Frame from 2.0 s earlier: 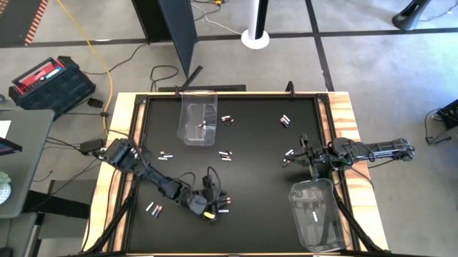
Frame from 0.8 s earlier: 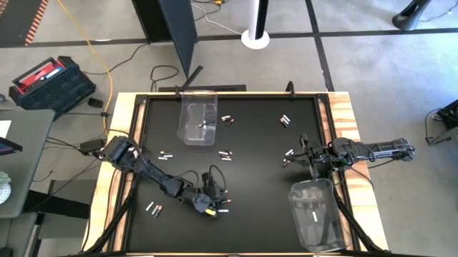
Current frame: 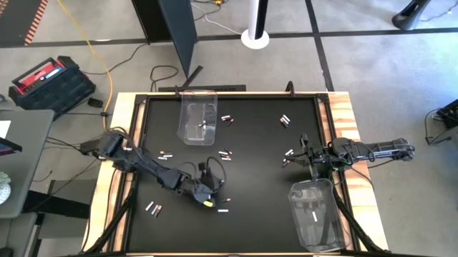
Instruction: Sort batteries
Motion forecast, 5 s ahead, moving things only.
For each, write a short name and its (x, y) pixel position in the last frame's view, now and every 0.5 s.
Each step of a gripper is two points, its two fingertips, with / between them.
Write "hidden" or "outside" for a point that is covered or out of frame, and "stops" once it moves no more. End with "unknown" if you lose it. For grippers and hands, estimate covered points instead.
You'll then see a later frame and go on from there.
black and copper battery: (219, 183) (208, 155) (197, 126) (200, 131) (202, 136) (202, 139) (201, 143) hidden (201, 143) stops
left gripper: (220, 180)/(221, 186) (209, 153)/(208, 157) (199, 125)/(195, 128) (203, 130)/(198, 132) (205, 135)/(200, 138) (206, 134)/(199, 139) (203, 126)/(196, 130) (203, 132)/(199, 139) (224, 169)/(224, 177) (230, 186)/(230, 195) (240, 187)/(239, 195)

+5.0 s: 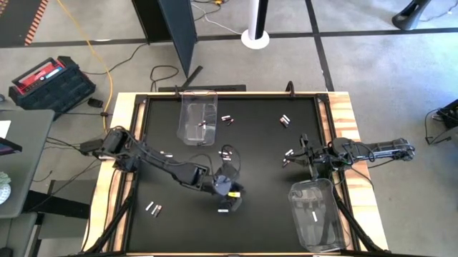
left gripper: (240, 187)/(239, 195) (245, 176)/(248, 184) (223, 196)/(224, 205) (224, 197)/(224, 205) (224, 197)/(225, 204) (225, 197)/(226, 204) (226, 197)/(227, 204) (226, 198)/(227, 204) (226, 198)/(227, 204) (220, 175)/(221, 180) (210, 136)/(210, 141)

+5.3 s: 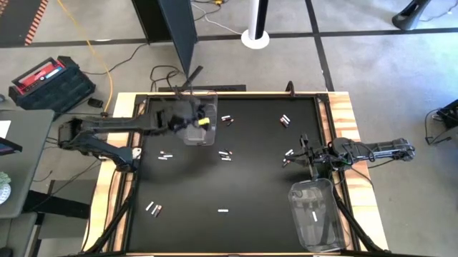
left gripper: (204, 112)/(203, 117) (205, 119)/(203, 123) (207, 126)/(204, 129) (208, 133)/(204, 136) (204, 125)/(200, 130) (199, 117)/(197, 124) (199, 123)/(196, 131) (200, 139)/(198, 147) (202, 154)/(200, 162) (204, 156)/(203, 163) (205, 156)/(206, 162)
right gripper: (285, 157)/(286, 161) (285, 157)/(286, 161) (285, 157)/(286, 161) (285, 157)/(286, 161) (285, 157)/(286, 161) (285, 157)/(286, 161) (285, 156)/(286, 160) (285, 155)/(287, 159) (285, 154)/(287, 158) (290, 158)/(293, 164) (295, 163)/(301, 173)

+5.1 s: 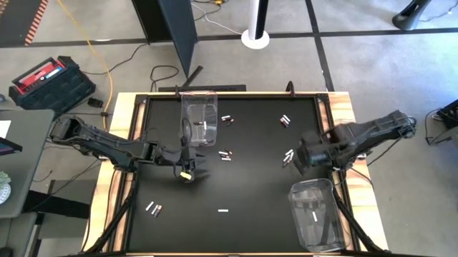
clear plastic container: (317, 216) (317, 216) (317, 216) (317, 216) (314, 214) (301, 206) (280, 184) (273, 160) (265, 135) (261, 129) (259, 137)
left gripper: (205, 156)/(206, 161) (206, 156)/(206, 162) (206, 157)/(207, 162) (206, 157)/(207, 162) (207, 157)/(207, 162) (207, 154)/(207, 159) (206, 146)/(206, 152) (204, 137)/(205, 142) (203, 128)/(203, 132) stops
right gripper: (296, 164)/(302, 174) (299, 170)/(305, 181) (303, 177)/(307, 188) (306, 183)/(310, 196) (307, 185)/(309, 192) (300, 180)/(301, 184) (285, 161)/(286, 166) (274, 138)/(274, 143) (263, 116)/(263, 120) (258, 111)/(258, 115) (258, 119)/(258, 123)

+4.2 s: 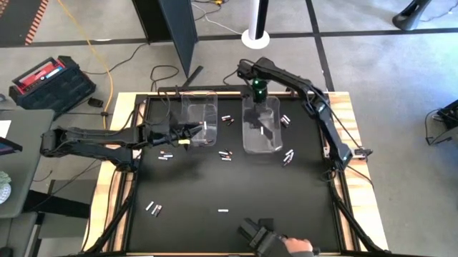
clear plastic container: (262, 125) (260, 133) stops
left gripper: (203, 124)/(203, 128) (202, 126)/(202, 130) (201, 126)/(201, 131) (201, 126)/(201, 131) (201, 126)/(201, 131) (201, 128)/(201, 132) (201, 136)/(200, 141) (200, 145)/(200, 150) (192, 144)/(191, 150) stops
right gripper: (258, 106)/(258, 111) (258, 114)/(258, 118) (258, 118)/(258, 123) (258, 118)/(258, 123) (258, 115)/(258, 123) (263, 110)/(263, 121) (269, 126)/(273, 137) (276, 142)/(283, 153) (274, 166)/(278, 178) (275, 178)/(279, 190) (274, 189)/(278, 200)

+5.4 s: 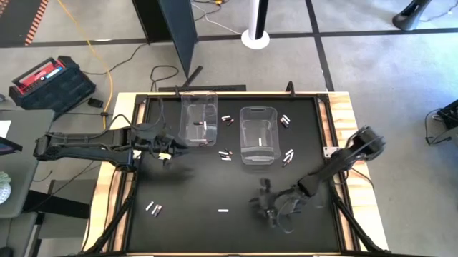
white battery: (223, 211) (220, 211) (219, 210) (218, 208) (221, 195) (227, 164) (246, 143) (246, 145) (247, 148) hidden hidden
left gripper: (189, 146)/(188, 152) (188, 149)/(187, 155) (188, 149)/(187, 155) (187, 150)/(186, 156) (179, 148)/(178, 153) (173, 148)/(173, 153) (174, 145)/(173, 150) stops
right gripper: (250, 201)/(254, 211) (226, 204)/(227, 214) (218, 206)/(218, 216) (218, 206)/(218, 211) (220, 192)/(220, 198) (226, 162)/(226, 167) (243, 141)/(248, 145) (243, 143)/(248, 148) (243, 146)/(249, 151) (244, 143)/(250, 149) (244, 140)/(251, 146)

